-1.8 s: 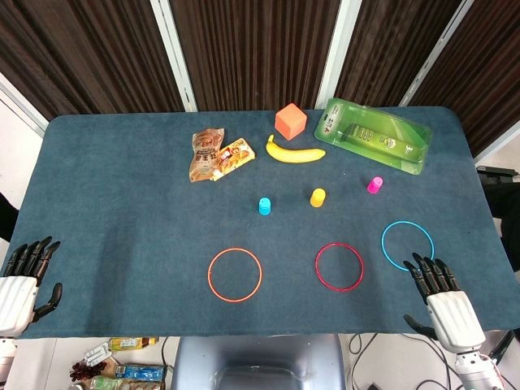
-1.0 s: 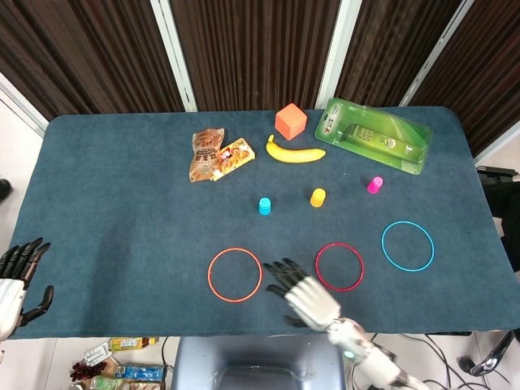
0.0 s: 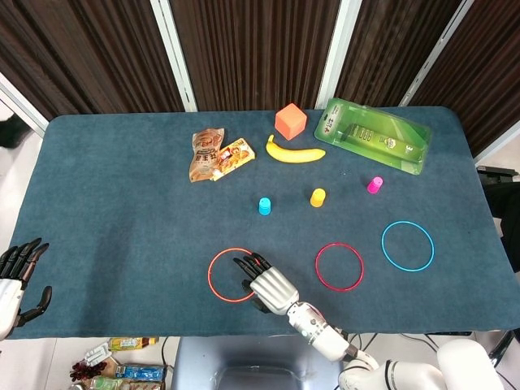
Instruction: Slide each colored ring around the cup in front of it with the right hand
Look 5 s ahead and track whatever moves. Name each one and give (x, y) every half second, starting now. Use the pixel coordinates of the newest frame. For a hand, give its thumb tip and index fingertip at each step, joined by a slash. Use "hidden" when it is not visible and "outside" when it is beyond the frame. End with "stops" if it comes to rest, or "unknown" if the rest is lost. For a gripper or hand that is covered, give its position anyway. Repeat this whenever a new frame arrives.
orange ring: (235, 275) (237, 275) (238, 274) (242, 256) (258, 220) (263, 207) stops
left hand: (48, 287)/(48, 244) (47, 287)/(47, 244) (47, 287)/(47, 244) (45, 287)/(45, 243) (48, 287)/(49, 244) (50, 287)/(51, 245) (53, 287)/(55, 245) (61, 286)/(63, 244) stops
right hand: (245, 282)/(233, 259) (245, 283)/(233, 259) (245, 283)/(233, 259) (249, 266)/(240, 241) (263, 230)/(258, 205) (273, 228)/(265, 197) (314, 272)/(303, 241) (355, 295)/(348, 272) (359, 293)/(356, 277) (351, 287)/(350, 275) (348, 284)/(348, 274)

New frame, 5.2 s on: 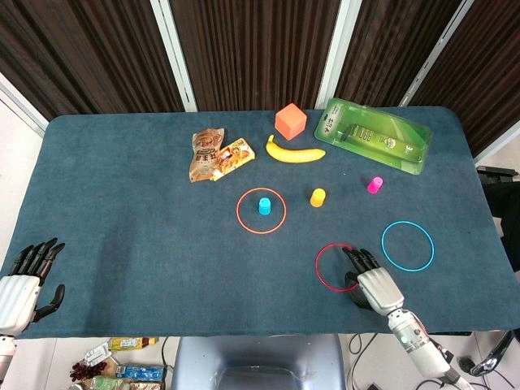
red ring: (339, 267) (342, 267) (342, 252) (337, 220) (321, 202) (314, 202) stops
right hand: (348, 284)/(348, 274) (348, 285)/(348, 275) (347, 274)/(346, 262) (341, 245)/(341, 233) (326, 225)/(325, 212) (340, 227)/(337, 204) (400, 267)/(396, 249) (423, 273)/(419, 262) (422, 273)/(419, 260) (417, 272)/(417, 261) (416, 272)/(417, 261)

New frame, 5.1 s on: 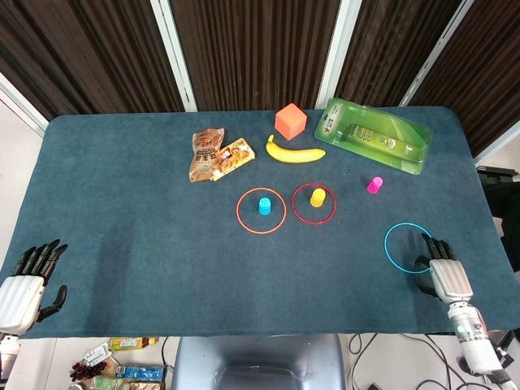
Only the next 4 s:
blue ring: (410, 248) (411, 248) (413, 248) (413, 243) (403, 221) (395, 197) (385, 186) (366, 177) (366, 177)
right hand: (416, 272)/(417, 261) (416, 272)/(416, 261) (414, 272)/(415, 262) (410, 268)/(412, 257) (398, 246)/(399, 235) (373, 213)/(375, 201) (370, 207)/(370, 192) (377, 218)/(376, 188) (417, 279)/(427, 232)

